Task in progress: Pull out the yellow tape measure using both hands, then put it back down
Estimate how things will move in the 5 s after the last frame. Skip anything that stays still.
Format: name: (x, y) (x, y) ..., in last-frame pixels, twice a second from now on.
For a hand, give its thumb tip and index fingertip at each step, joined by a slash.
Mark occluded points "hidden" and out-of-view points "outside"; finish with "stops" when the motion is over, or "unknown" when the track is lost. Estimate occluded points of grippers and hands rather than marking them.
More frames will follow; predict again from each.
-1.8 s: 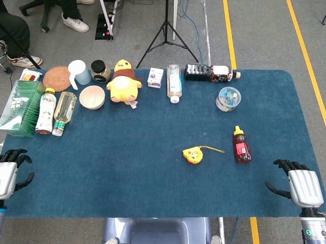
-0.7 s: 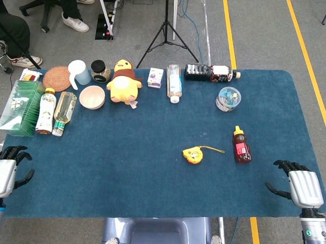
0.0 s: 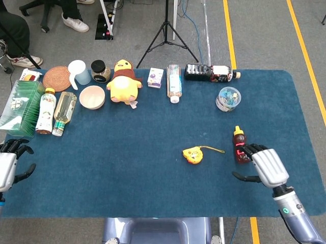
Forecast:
yellow tape measure: (194, 155) (194, 155) (194, 155) (194, 155) (194, 155) (194, 150) (192, 147) (190, 150) (188, 152) (187, 153) (186, 154)
left robot hand: (35, 164)/(33, 153) (35, 161)/(33, 150) (35, 159)/(33, 148) (35, 160)/(33, 149) (34, 161)/(33, 150) (32, 162)/(30, 151) (38, 162)/(36, 151) (54, 159)/(54, 148) (80, 155)/(82, 145) (109, 155)/(113, 145) (133, 158)/(138, 149)
right robot hand: (233, 172)/(236, 148) (208, 168)/(206, 145) (193, 164)/(188, 143) (193, 164)/(189, 144) (195, 164)/(190, 145) (193, 159)/(189, 139) (190, 157)/(188, 136) (188, 160)/(186, 138) (187, 162)/(183, 140) (186, 164)/(181, 142) (186, 164)/(180, 142)

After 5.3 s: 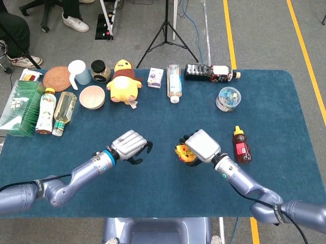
yellow tape measure: (186, 153) (183, 155) (180, 156) (180, 154) (179, 154) (178, 154) (175, 155) (173, 156) stops
left robot hand: (142, 160)/(148, 152) (144, 158)/(153, 147) (145, 150)/(155, 140) (144, 152)/(157, 141) (145, 153)/(158, 141) (148, 153)/(157, 144) (152, 154)/(162, 145) (154, 154)/(163, 145) (155, 155)/(163, 147) stops
right robot hand: (186, 164)/(180, 142) (184, 165)/(177, 143) (181, 166)/(173, 144) (180, 164)/(173, 143) (180, 164)/(173, 142) (178, 164)/(171, 143) (175, 165)/(168, 143) (173, 166)/(166, 145) stops

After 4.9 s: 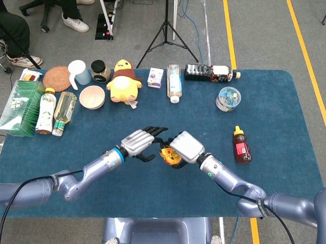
yellow tape measure: (171, 156) (172, 156) (172, 156) (174, 156) (179, 156) (186, 156) (195, 156) (199, 156) (203, 155) (204, 156) (201, 155)
left robot hand: (155, 156)/(162, 148) (157, 153)/(158, 151) (156, 153)/(157, 151) (154, 153)/(156, 151) (146, 154)/(148, 152) (134, 154)/(135, 151) (118, 154)/(119, 151) (103, 154)/(105, 152) (91, 156)/(92, 154) (85, 156)/(86, 154) (100, 157)/(101, 155)
right robot hand: (172, 166)/(165, 145) (172, 166)/(165, 145) (172, 166)/(165, 145) (174, 166)/(167, 145) (179, 166)/(172, 144) (186, 166)/(179, 145) (195, 166)/(188, 144) (199, 166)/(192, 144) (203, 165)/(197, 144) (204, 166)/(197, 144) (201, 165)/(194, 144)

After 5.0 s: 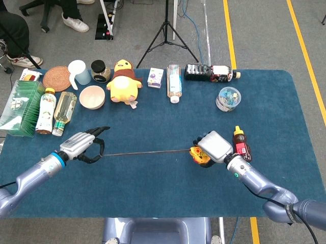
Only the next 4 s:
yellow tape measure: (201, 155) (193, 155) (192, 154) (195, 154) (199, 154) stops
left robot hand: (100, 157)/(101, 155) (127, 156)/(128, 154) (137, 155)/(143, 147) (130, 150)/(141, 132) (111, 145)/(121, 125) (93, 144)/(100, 128) (72, 142)/(74, 134) (46, 149)/(45, 145) (30, 164)/(27, 162)
right robot hand: (201, 165)/(194, 144) (193, 165)/(186, 143) (192, 164)/(186, 143) (195, 164)/(189, 143) (199, 163)/(193, 142) (205, 157)/(201, 138) (213, 144)/(216, 130) (235, 141)/(242, 132) (264, 149)/(274, 145)

